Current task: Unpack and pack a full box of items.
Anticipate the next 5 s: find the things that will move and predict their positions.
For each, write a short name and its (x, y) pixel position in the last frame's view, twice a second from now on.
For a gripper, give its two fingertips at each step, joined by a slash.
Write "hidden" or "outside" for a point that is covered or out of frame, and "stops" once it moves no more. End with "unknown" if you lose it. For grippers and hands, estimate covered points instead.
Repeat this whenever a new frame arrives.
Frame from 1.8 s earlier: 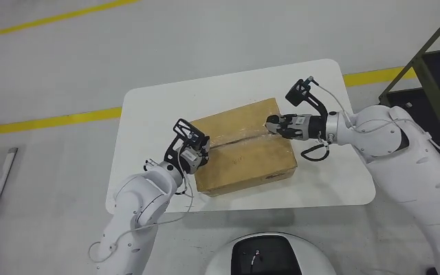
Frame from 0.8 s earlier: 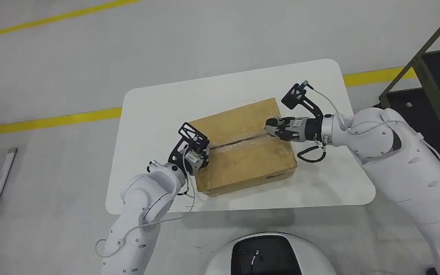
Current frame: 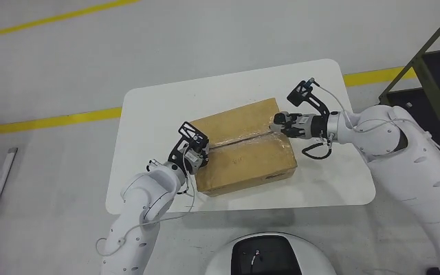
robot's left gripper: (208, 143)/(208, 143) (199, 134)/(217, 147) (167, 127)/(208, 151) (126, 142)/(172, 155) (126, 142)/(172, 155) (126, 142)/(172, 155) (126, 142)/(172, 155) (126, 142)/(172, 155) (126, 142)/(172, 155) (124, 142)/(170, 155) (108, 147)/(156, 156)
robot's right gripper: (268, 129)/(275, 122) (280, 109)/(289, 102) (286, 95)/(286, 95) (268, 118)/(268, 118) (214, 148)/(214, 148) (209, 146)/(209, 145) (229, 138)/(229, 138) (254, 128)/(254, 127) (277, 124)/(277, 123) (252, 128)/(252, 128) (200, 149)/(200, 149)

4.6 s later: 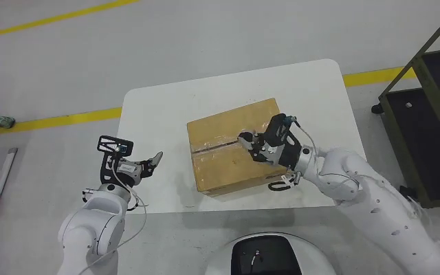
robot's left gripper: (118, 144)/(164, 155) (108, 147)/(156, 156) stops
robot's right gripper: (238, 138)/(238, 137) (198, 150)/(199, 150) (216, 143)/(217, 142) (248, 129)/(248, 129) (273, 123)/(273, 123) (279, 113)/(279, 113) (265, 130)/(265, 130) (275, 123)/(275, 123) (248, 130)/(249, 130) (246, 124)/(247, 123) (284, 108)/(284, 108)

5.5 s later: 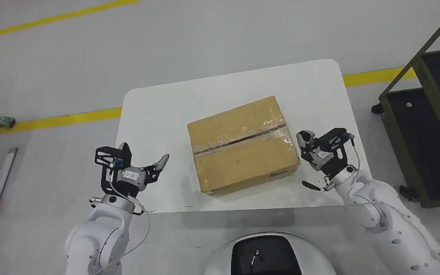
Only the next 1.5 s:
robot's left gripper: (124, 146)/(170, 157) (130, 148)/(175, 160) (140, 148)/(187, 163) (140, 148)/(187, 163)
robot's right gripper: (297, 133)/(297, 133) (338, 104)/(338, 103) (373, 116)/(373, 116) (362, 123)/(381, 118)

